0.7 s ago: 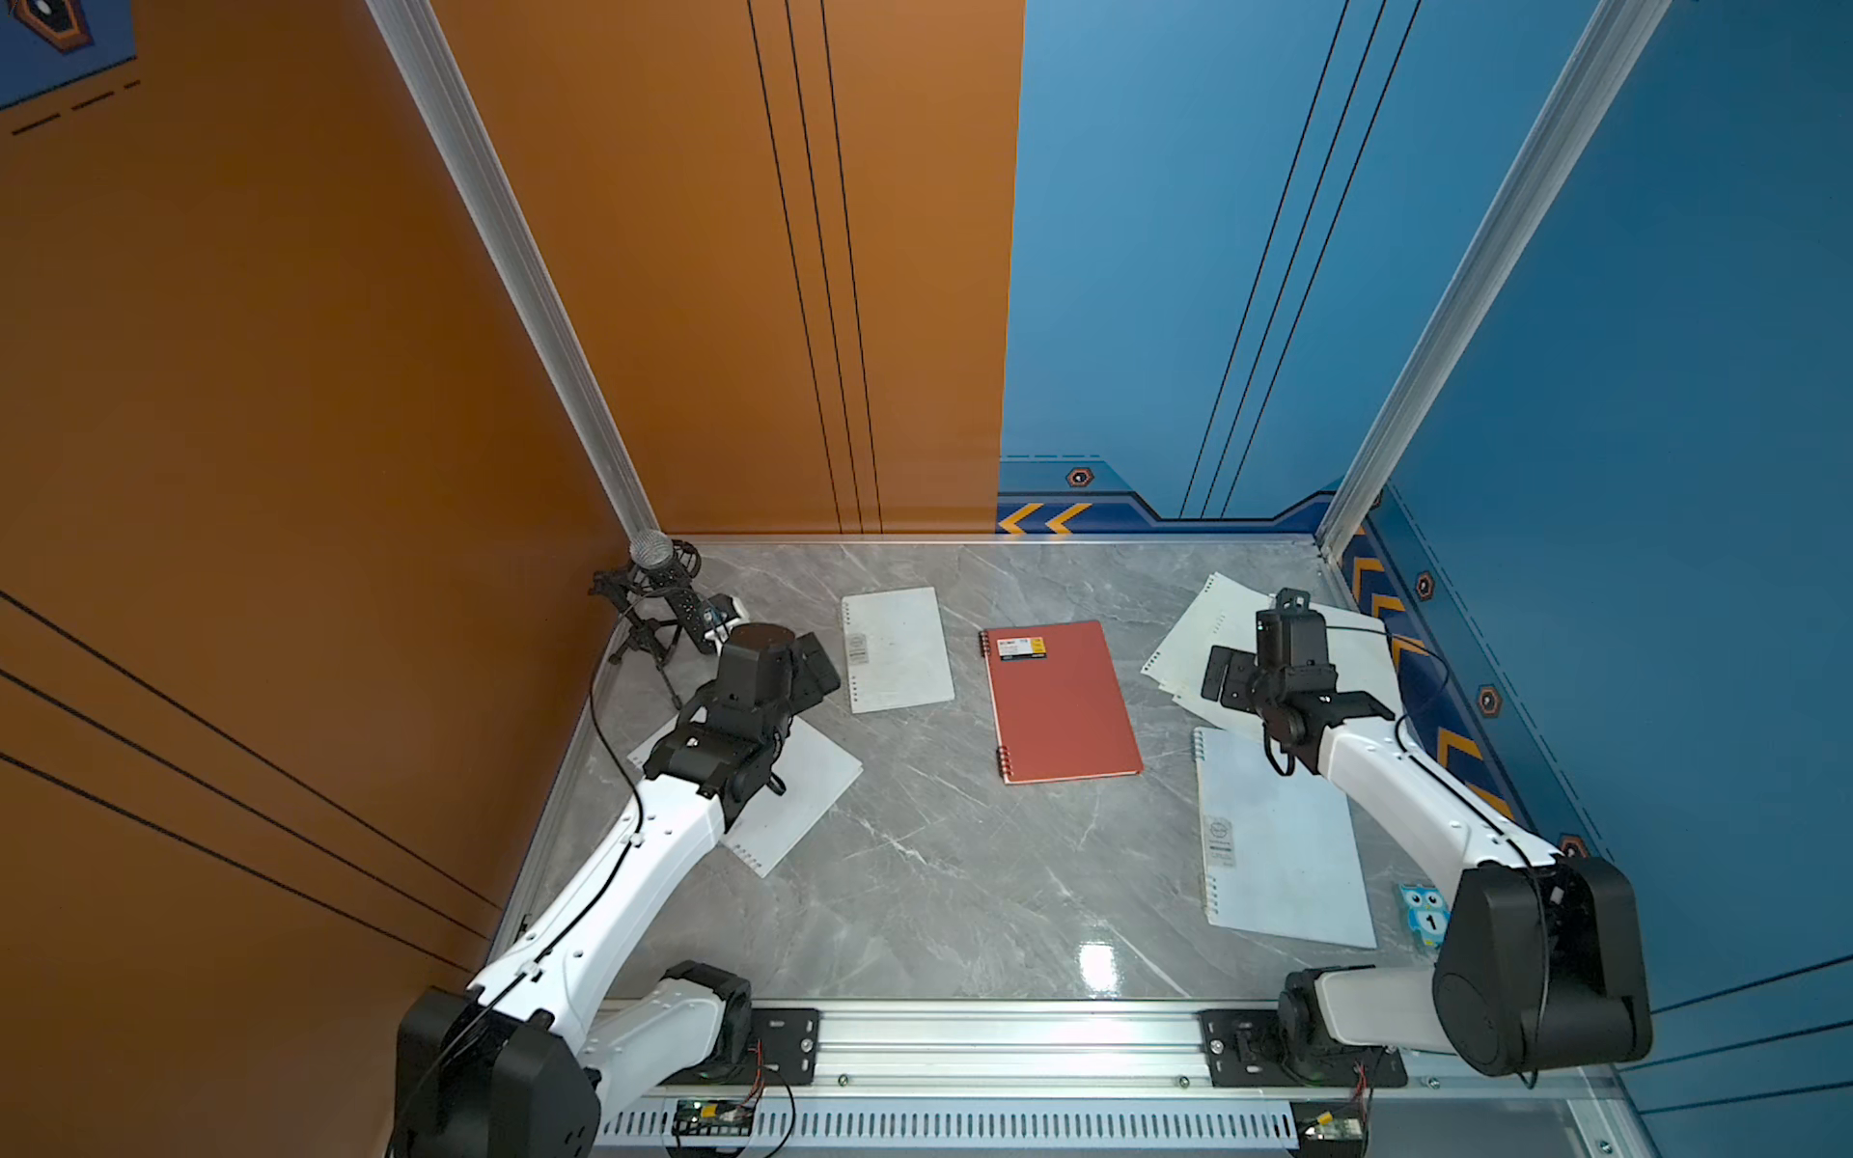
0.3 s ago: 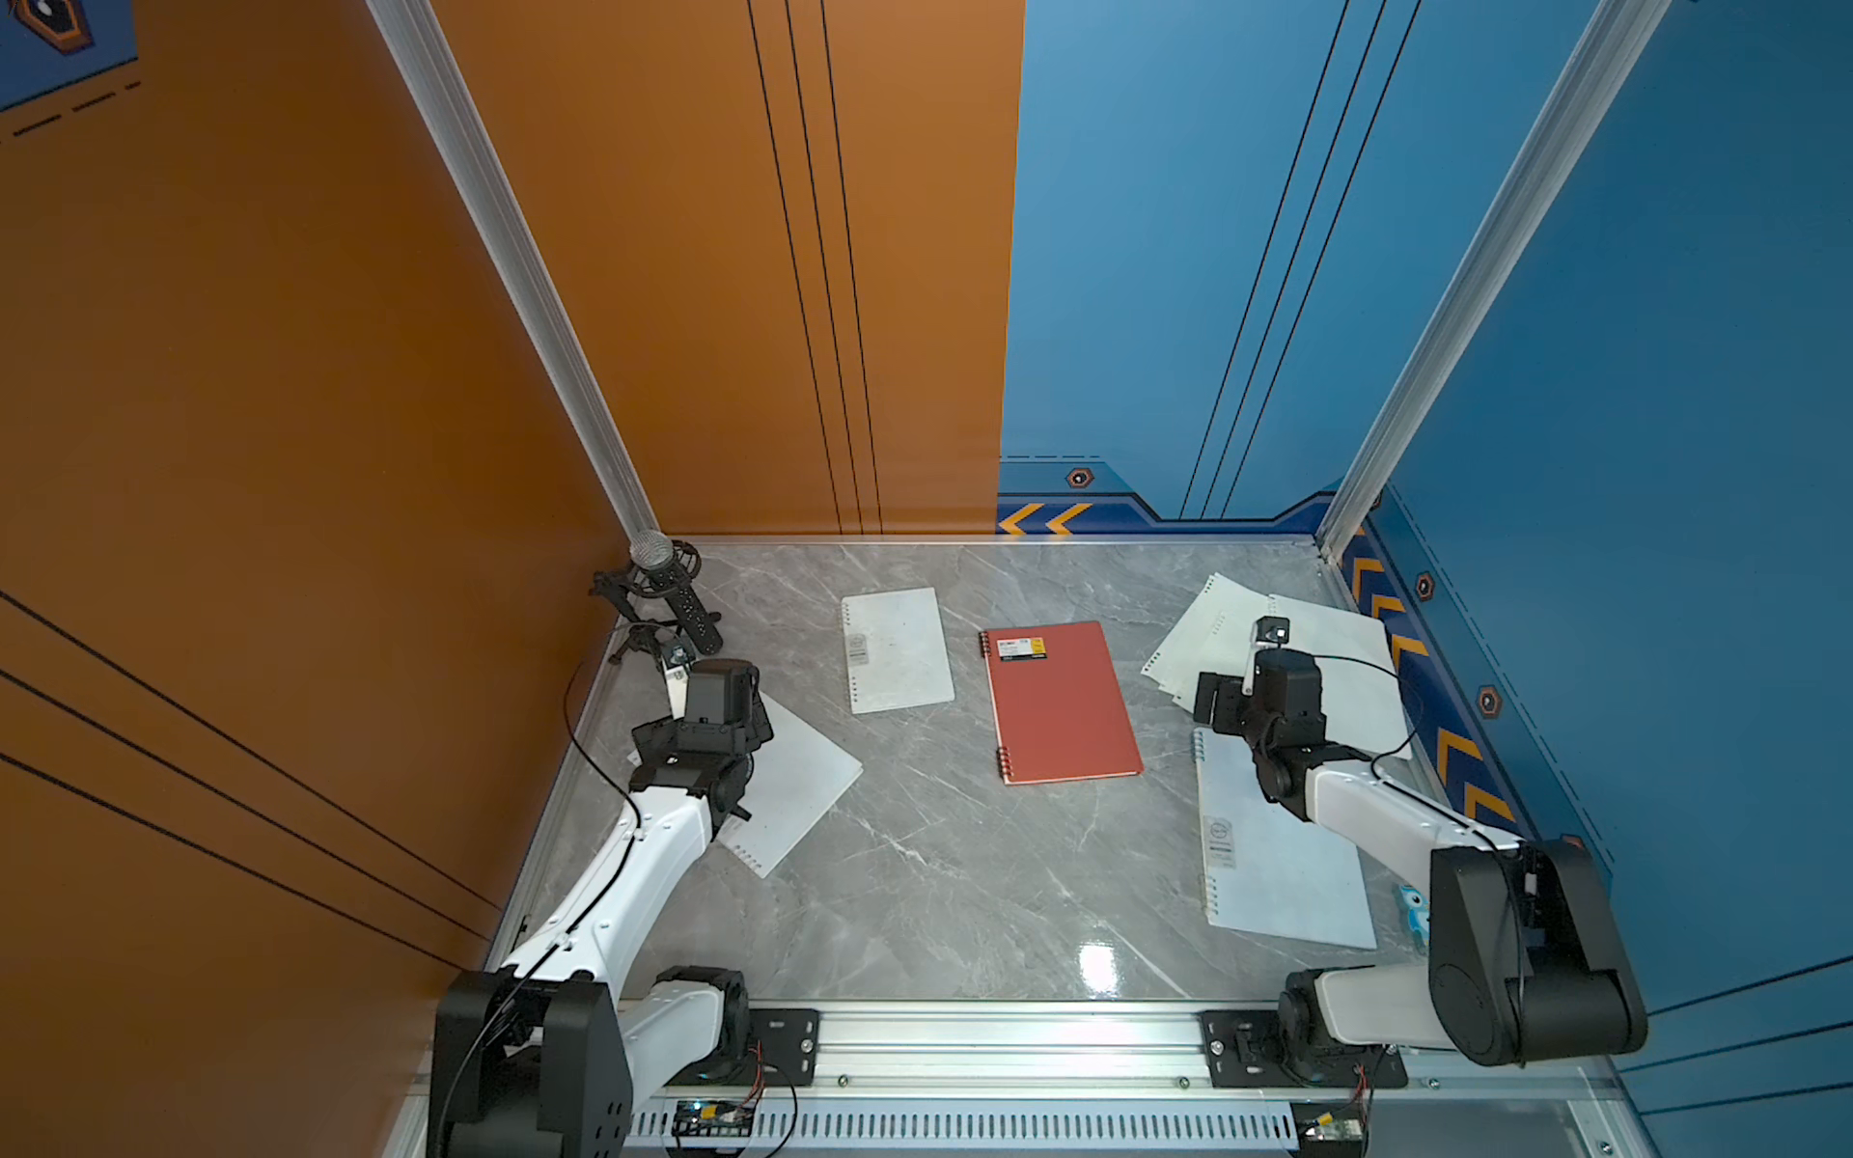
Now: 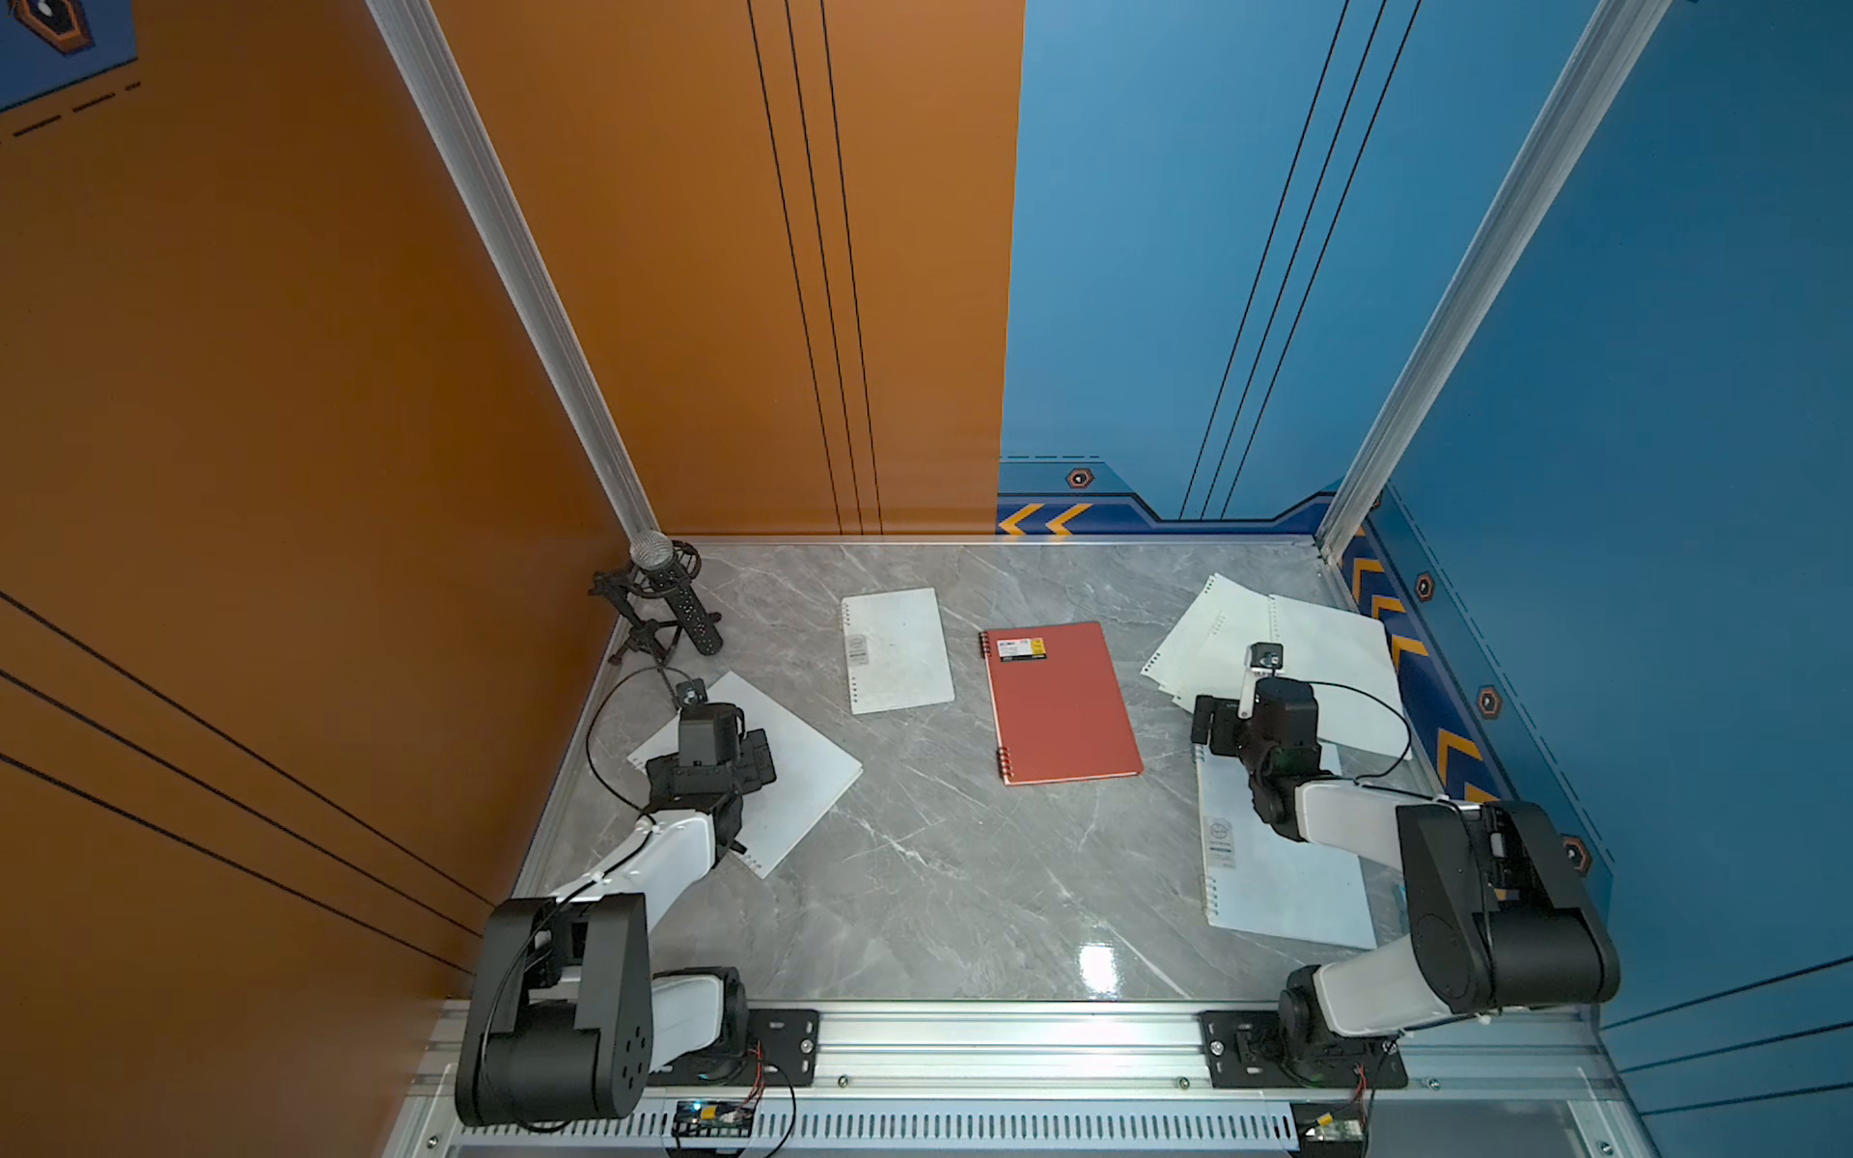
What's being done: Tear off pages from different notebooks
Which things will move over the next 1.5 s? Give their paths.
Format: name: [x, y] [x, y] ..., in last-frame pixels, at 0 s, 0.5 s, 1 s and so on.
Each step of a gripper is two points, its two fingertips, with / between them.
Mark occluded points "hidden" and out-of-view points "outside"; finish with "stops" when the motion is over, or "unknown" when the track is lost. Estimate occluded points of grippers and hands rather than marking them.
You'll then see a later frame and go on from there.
robot's left gripper: [678, 764]/[749, 745] [714, 707]/[781, 702] [745, 698]/[811, 701] [745, 691]/[812, 694]

